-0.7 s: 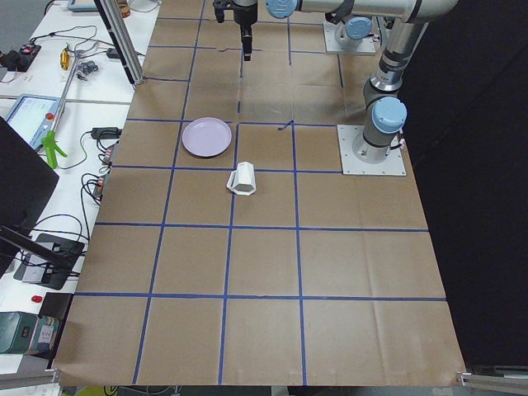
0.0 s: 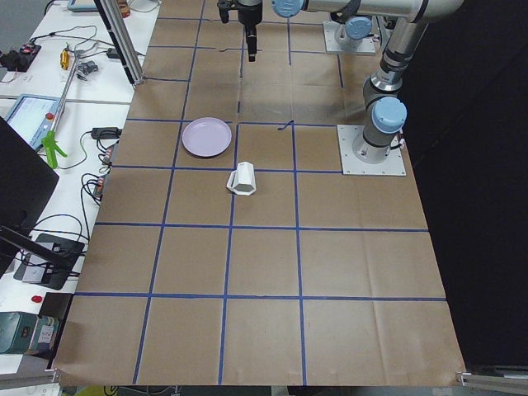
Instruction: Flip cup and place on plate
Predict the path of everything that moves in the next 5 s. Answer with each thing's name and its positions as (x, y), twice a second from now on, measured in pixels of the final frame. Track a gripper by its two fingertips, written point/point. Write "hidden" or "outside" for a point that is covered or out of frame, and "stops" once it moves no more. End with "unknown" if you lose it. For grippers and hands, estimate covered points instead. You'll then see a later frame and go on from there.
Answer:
white faceted cup: (243, 179) (243, 179) (243, 179) hidden hidden (243, 179) (243, 179) (243, 179) (241, 171) (240, 163) (231, 146)
black robot gripper: (252, 62)/(252, 57) (251, 104)/(251, 98) (250, 147)/(250, 139) (247, 163)/(247, 161) (243, 157)/(243, 165) (246, 165)/(246, 175) (246, 168)/(246, 179) (243, 168)/(243, 178) (241, 163)/(241, 171) (240, 157)/(240, 163) (231, 146)/(231, 148)

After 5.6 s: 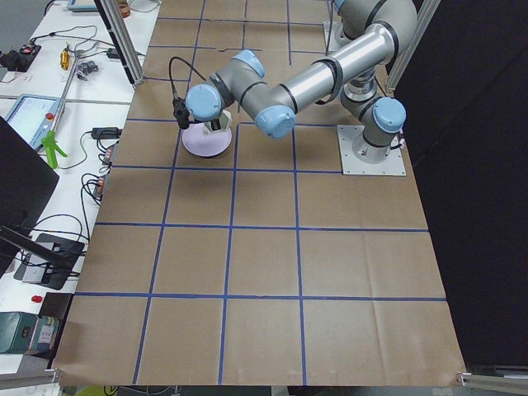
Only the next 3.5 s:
white faceted cup: (218, 122) (205, 107) (204, 117) (206, 125) (209, 129) stops
black robot gripper: (216, 130)/(216, 126) (204, 99)/(204, 96) (204, 109)/(205, 106) (206, 118)/(206, 113) (207, 122)/(208, 116) (218, 105)/(219, 100) (232, 82)/(232, 76) (242, 66)/(242, 60)

